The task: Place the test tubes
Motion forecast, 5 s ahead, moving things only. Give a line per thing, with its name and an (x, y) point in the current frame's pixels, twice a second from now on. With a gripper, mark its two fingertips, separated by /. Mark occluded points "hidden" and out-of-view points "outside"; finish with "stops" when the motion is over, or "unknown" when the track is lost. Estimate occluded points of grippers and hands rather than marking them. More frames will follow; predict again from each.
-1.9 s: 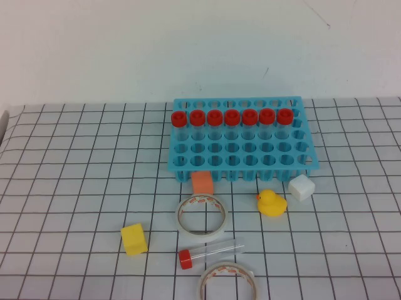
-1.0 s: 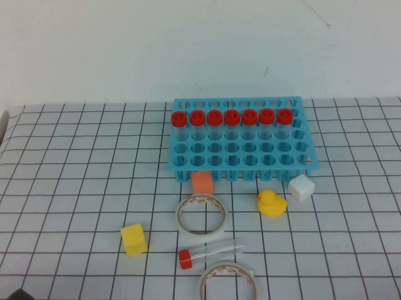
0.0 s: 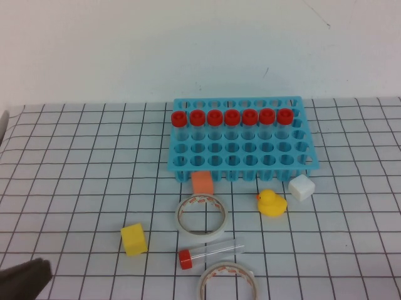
left gripper: (40, 261)/(48, 268) (87, 226)/(94, 234) (136, 221)/(145, 231) (189, 258)/(201, 275) (196, 262)/(233, 264) (203, 245)/(204, 249) (219, 249)/(204, 257) (213, 248)/(199, 266) (213, 244)/(201, 261) (218, 243)/(218, 259) (217, 244)/(220, 260)

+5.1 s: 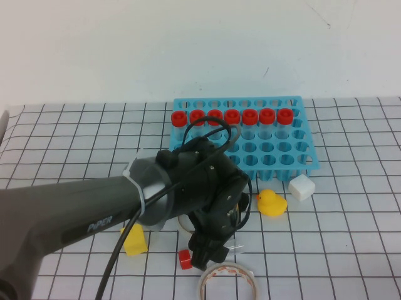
clear test tube with red cap: (211, 253) (211, 253) (211, 252) (211, 253) (208, 254) (203, 249) stops
left gripper: (216, 244)/(220, 260) (210, 244)/(212, 260) (211, 244)/(213, 266) (216, 244)/(208, 269) (232, 246)/(193, 269) (226, 249)/(185, 258) (223, 245)/(188, 256) (220, 240)/(191, 253) (221, 239)/(196, 254) (226, 243)/(204, 260) (226, 243)/(205, 260)

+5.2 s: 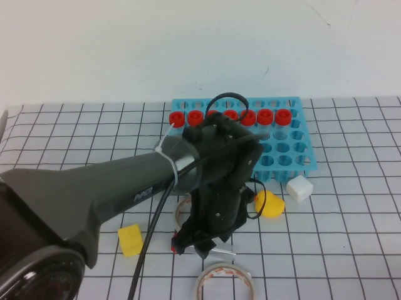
clear test tube with red cap: (204, 249) (209, 248) (221, 243) (229, 213) (227, 169) (230, 184) (231, 162) (242, 150) (268, 168) (272, 169) (292, 144)
white tape roll: (200, 216) (203, 213) hidden hidden (237, 199) (237, 199) (237, 199) hidden hidden hidden hidden
white tape roll: (225, 287) (223, 291) (219, 298) stops
left gripper: (225, 241)/(204, 258) (228, 249)/(207, 263) (231, 250)/(213, 257) (239, 222)/(221, 221) (230, 177)/(226, 180) (215, 190)/(234, 206) (224, 164)/(246, 180) (240, 149)/(262, 164) (263, 167)/(284, 182) (264, 169)/(286, 182) (233, 168)/(252, 185)
right gripper: outside outside outside outside outside outside (377, 201)/(395, 164) (335, 189)/(352, 150) (265, 167)/(280, 125) (242, 152)/(250, 127) (260, 123)/(271, 102)

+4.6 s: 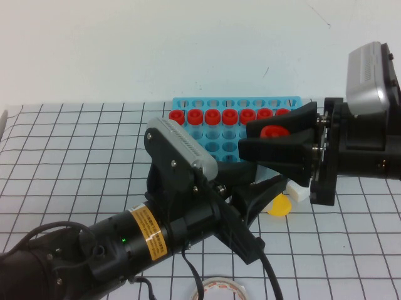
clear test tube with red cap: (271, 169) (297, 138) (318, 117) (324, 132) (333, 127) (339, 124) (337, 129) (320, 125) (309, 117) (305, 116) (303, 115)
left gripper: (263, 168)/(286, 181) (226, 168)/(244, 185) (165, 181)/(179, 199) (43, 234)/(51, 241) outside outside outside outside outside outside outside
right gripper: (239, 149)/(247, 129) (265, 116)/(277, 96) (287, 93)/(304, 73) (293, 107)/(310, 86) (303, 101)/(320, 84) (309, 97)/(328, 80) (312, 100)/(334, 88) (300, 92)/(323, 82) (293, 87)/(314, 79) (287, 92)/(309, 87) (286, 93)/(308, 90)

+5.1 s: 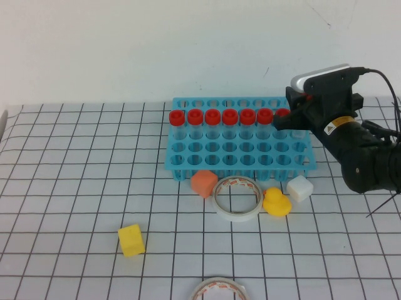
clear test tube with red cap: (304, 115) (301, 118) (299, 121) stops

